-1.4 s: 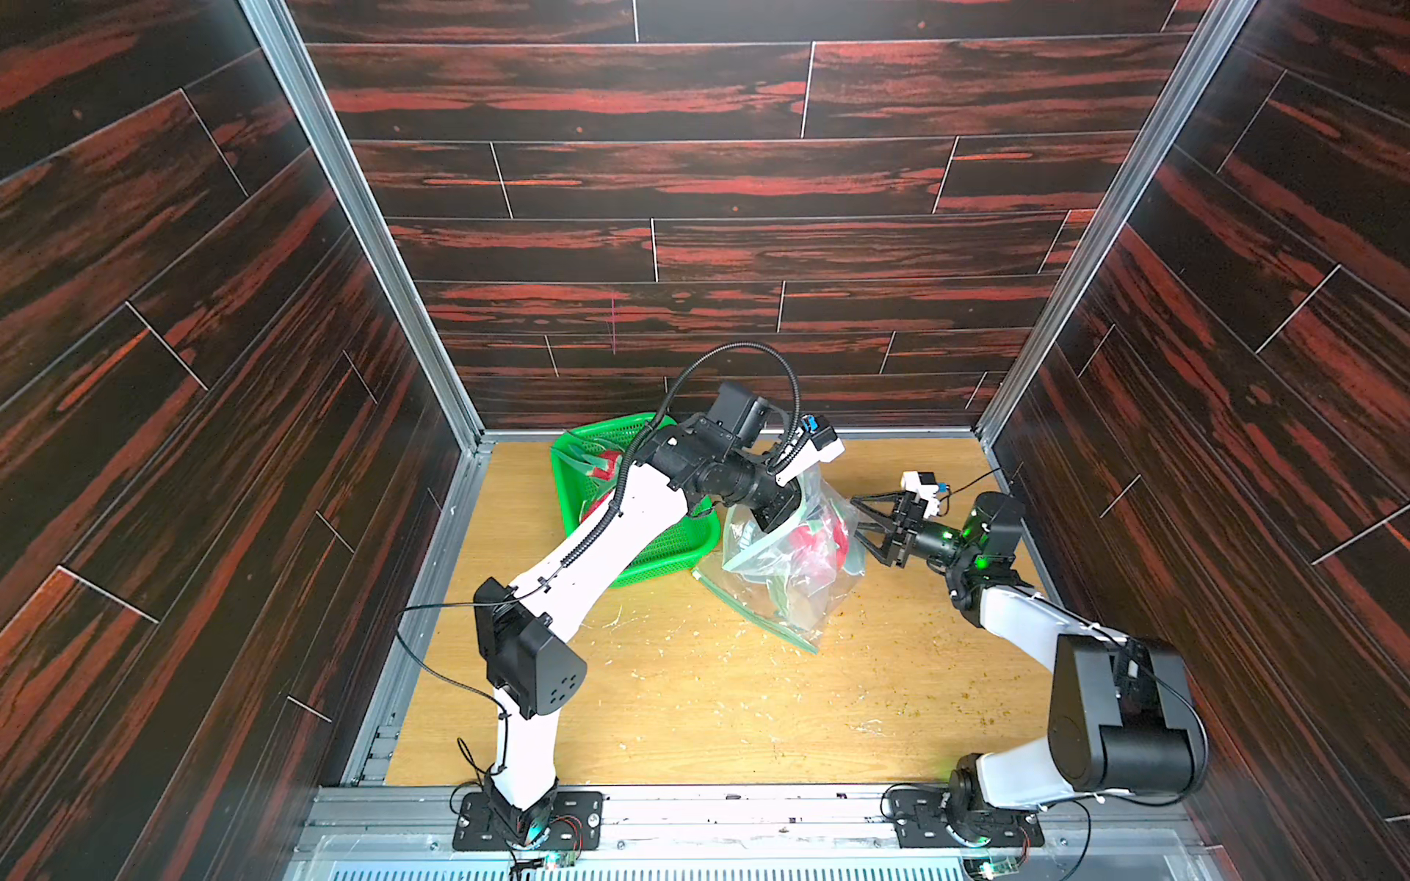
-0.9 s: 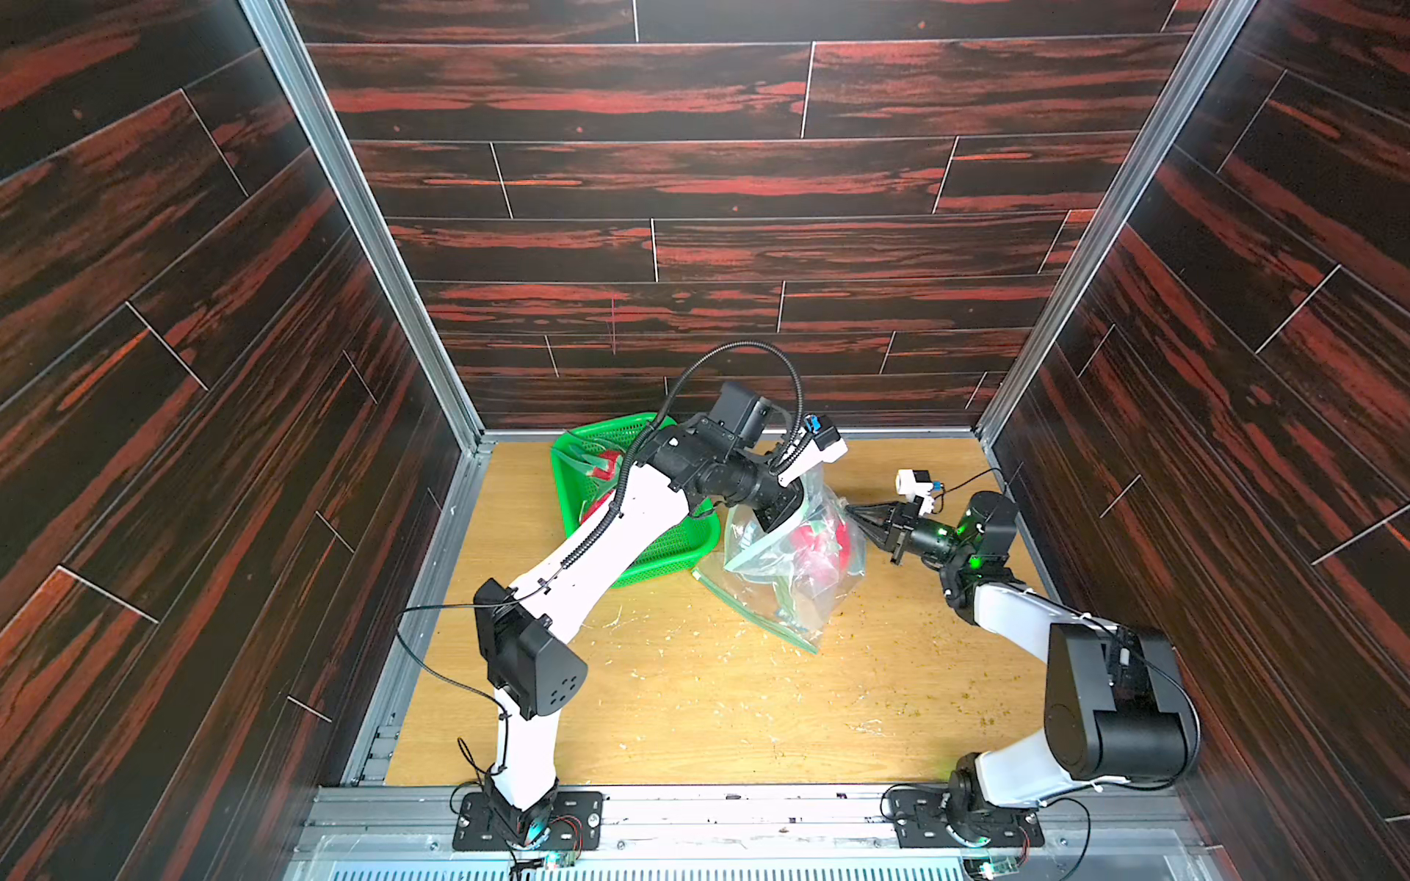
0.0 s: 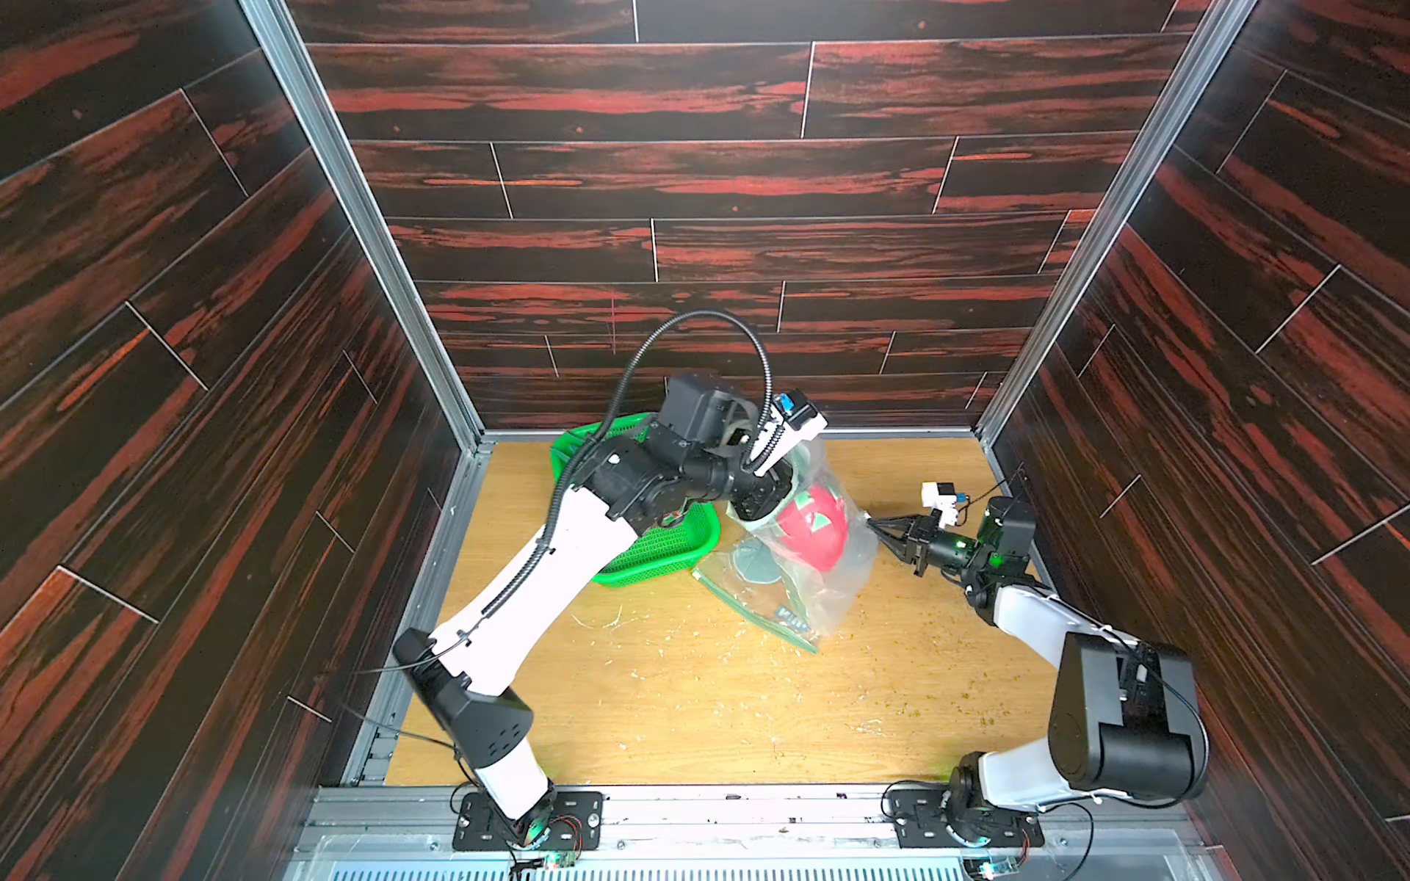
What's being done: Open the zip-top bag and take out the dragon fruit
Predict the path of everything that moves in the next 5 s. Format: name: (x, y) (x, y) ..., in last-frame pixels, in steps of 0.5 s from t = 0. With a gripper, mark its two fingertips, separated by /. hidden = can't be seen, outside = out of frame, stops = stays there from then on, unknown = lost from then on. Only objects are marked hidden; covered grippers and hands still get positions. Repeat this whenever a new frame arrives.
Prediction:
red dragon fruit: (811, 526) (804, 526) (782, 498) (742, 481) (701, 465) (679, 478) (672, 507) (671, 522) (665, 533) stops
clear zip-top bag: (808, 540) (813, 540) (822, 542) (821, 551) (820, 560) (822, 566) (824, 568) (827, 568) (831, 568) (844, 559) (858, 546)
robot's left gripper: (804, 482)/(805, 483) (796, 477)/(797, 478) (782, 460)/(783, 461) (755, 438)/(756, 440) (691, 409)/(692, 409) (677, 443)/(678, 444) (671, 462)/(672, 463) (673, 480)/(674, 481) (675, 501)/(676, 501) (678, 502)/(689, 505) (667, 480)/(694, 490)
robot's right gripper: (868, 523)/(868, 523) (875, 530)/(875, 530) (890, 542)/(890, 542) (896, 546)/(896, 546) (910, 548)/(910, 548) (920, 547)/(920, 547) (921, 548)/(921, 548) (922, 548)/(922, 548) (923, 543)/(923, 543) (933, 524)/(933, 524) (945, 510)/(945, 510)

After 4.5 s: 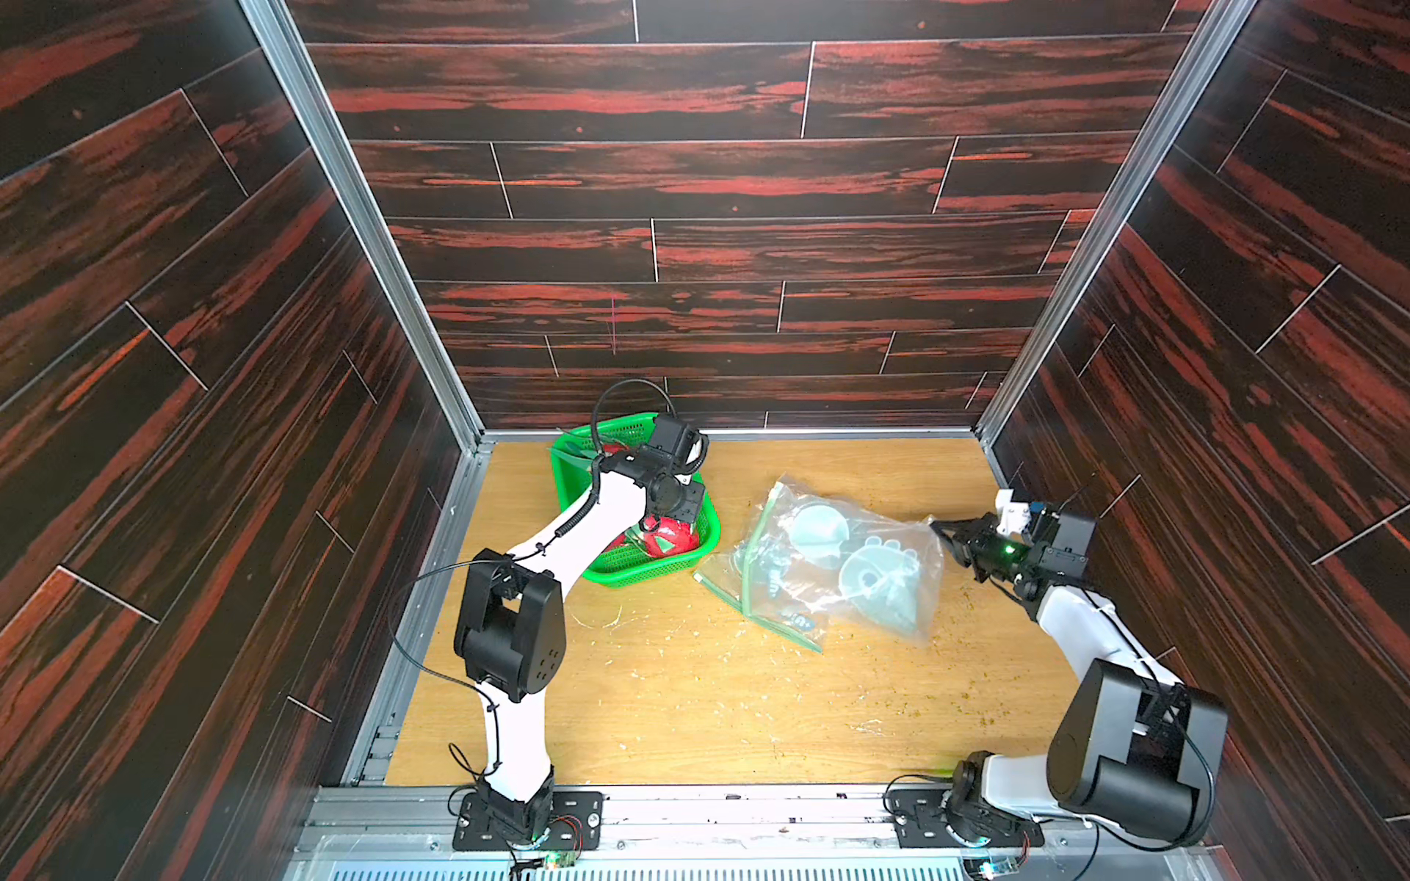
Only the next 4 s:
clear zip-top bag: (844, 559) (858, 546) (875, 531) (877, 528) (877, 529) (867, 530) (849, 529) (832, 526) (831, 524)
robot's left gripper: (678, 502)/(689, 505) (667, 480)/(694, 490) (644, 428)/(680, 439) (580, 459)/(629, 460) (503, 535)/(559, 521) (492, 548)/(548, 532) (501, 560)/(556, 546) stops
robot's right gripper: (933, 524)/(933, 524) (945, 510)/(945, 510) (963, 485)/(963, 485) (980, 464)/(996, 481) (987, 511)/(1017, 532) (962, 555)/(997, 572) (929, 561)/(968, 567) (913, 536)/(964, 540) (913, 542)/(963, 547)

